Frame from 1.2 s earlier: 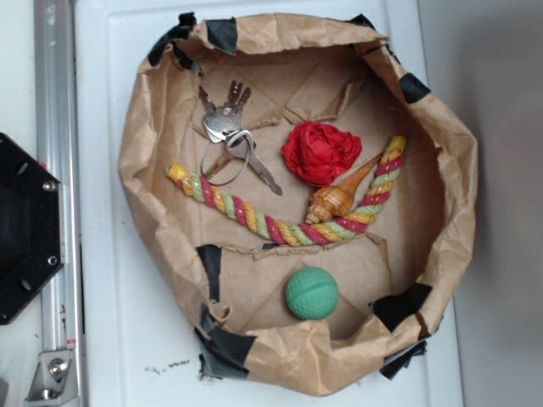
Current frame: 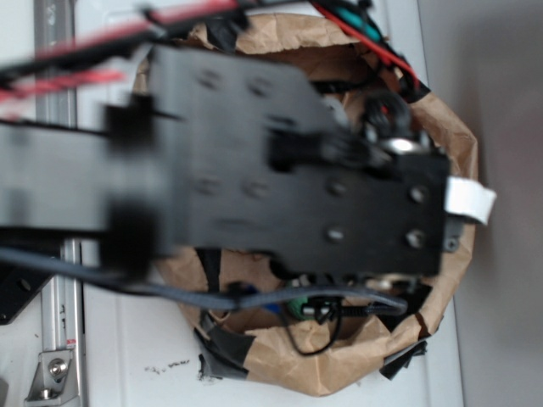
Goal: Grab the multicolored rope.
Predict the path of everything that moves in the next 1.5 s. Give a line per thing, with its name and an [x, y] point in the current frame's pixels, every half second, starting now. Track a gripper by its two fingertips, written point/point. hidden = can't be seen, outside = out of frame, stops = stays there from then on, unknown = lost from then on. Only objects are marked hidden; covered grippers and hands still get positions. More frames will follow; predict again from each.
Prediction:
robot's right gripper: [313, 153]/[313, 251] [298, 164]/[286, 244] [299, 223]/[283, 295] [306, 241]/[296, 290]

